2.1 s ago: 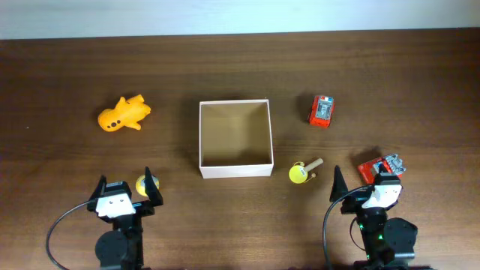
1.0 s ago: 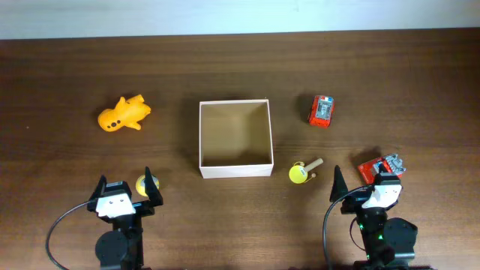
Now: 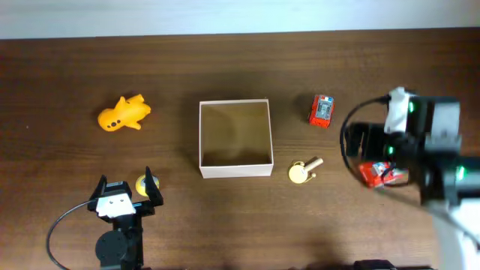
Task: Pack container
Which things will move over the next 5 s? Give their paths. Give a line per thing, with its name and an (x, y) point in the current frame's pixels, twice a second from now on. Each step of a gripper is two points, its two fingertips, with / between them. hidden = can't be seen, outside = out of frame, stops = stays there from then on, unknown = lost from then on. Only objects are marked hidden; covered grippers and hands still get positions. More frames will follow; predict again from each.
robot's right gripper: (346, 130)/(388, 133) (325, 98)/(362, 103) (327, 91)/(362, 97) (324, 87)/(356, 98) (295, 94)/(327, 102) (310, 92)/(341, 101) (312, 98)/(342, 113) (310, 102)/(339, 118) (307, 102)/(336, 116) (305, 105)/(332, 116) (309, 109)/(334, 119)

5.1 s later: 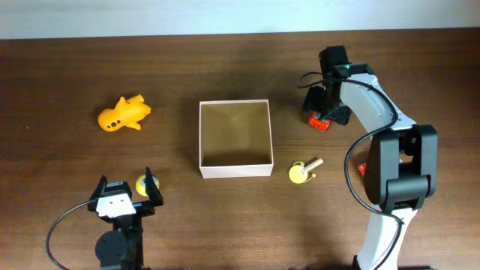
small red toy car: (323, 115) (323, 114) (323, 114) (324, 111) (324, 109) (325, 99) (321, 86) (282, 93) (237, 107) (218, 118) (219, 121)
robot's right gripper: (310, 109)/(334, 118) (311, 108)/(335, 117) (313, 111)/(332, 118) (317, 108)/(329, 111) (318, 108)/(330, 110) (320, 92)/(332, 94) (314, 83)/(327, 86) (268, 92)/(281, 92) (222, 108)/(236, 107) (208, 117)/(222, 118) (212, 117)/(226, 118)

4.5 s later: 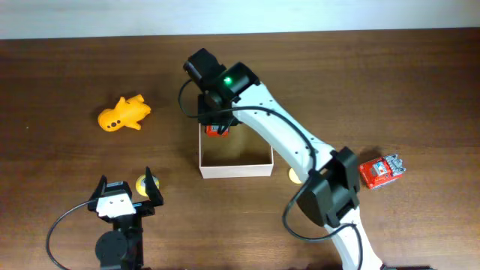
small red toy car: (217, 119) (219, 121) (218, 123) (215, 127) (212, 129) (209, 130) stops
robot's right gripper: (209, 119)/(222, 119) (212, 117)/(226, 118) (205, 123)/(218, 123) (204, 127)/(217, 127) (203, 128)/(215, 128) (197, 127)/(221, 127) (197, 114)/(224, 113) (258, 95)/(290, 95) (325, 58)/(364, 64) (392, 118)/(434, 139) (382, 164)/(408, 196)

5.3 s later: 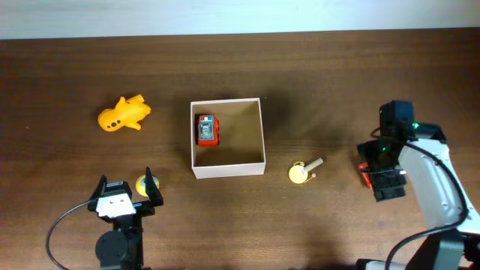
red toy fire truck with gray ladder: (382, 171) (382, 171) (382, 171) (382, 171) (382, 171) (380, 169) (378, 165) (375, 163) (364, 158) (359, 155) (363, 143)
robot's right gripper: (366, 162)/(378, 196) (369, 159)/(379, 193) (377, 152)/(389, 186) (373, 157)/(388, 189) (382, 159)/(395, 188) (379, 153)/(390, 180) (372, 156)/(382, 177) (366, 155)/(379, 173) (350, 152)/(366, 166) (344, 152)/(361, 164) (349, 138)/(367, 149)

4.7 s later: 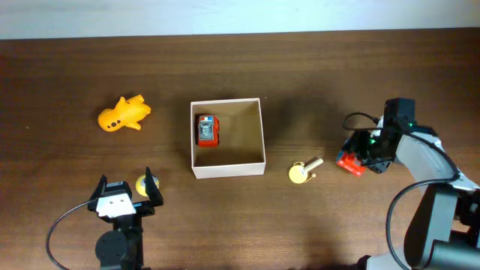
red toy fire truck with gray ladder: (359, 153) (367, 133) (363, 122) (344, 115) (304, 117) (265, 119) (240, 121) (240, 124) (239, 126) stops
robot's right gripper: (345, 148)/(362, 160) (353, 129)/(372, 140) (350, 121)/(370, 130) (328, 105)/(350, 111) (276, 106)/(299, 108) (241, 107)/(262, 110) (228, 123)/(249, 125) (228, 128)/(249, 130) (228, 128)/(247, 130) (224, 125)/(249, 128) (216, 111)/(242, 114)

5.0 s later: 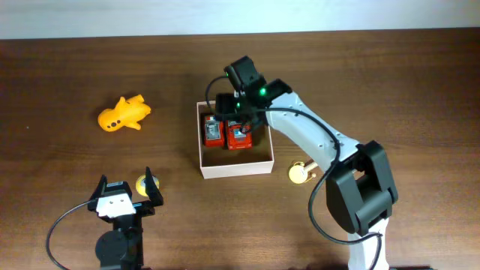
red toy fire truck with gray ladder: (239, 129) (239, 129) (239, 129) (239, 129) (240, 129) (243, 129) (245, 129) (246, 128) (249, 127) (257, 121) (257, 121)
robot's right gripper: (216, 111)/(242, 114) (221, 117)/(244, 119) (224, 126)/(227, 127) (220, 130)/(223, 130) (224, 137)/(226, 136) (230, 138)/(233, 138) (237, 132)/(240, 132) (231, 132)/(234, 131) (233, 134)/(236, 133) (237, 119)/(240, 119) (237, 118)/(240, 118)

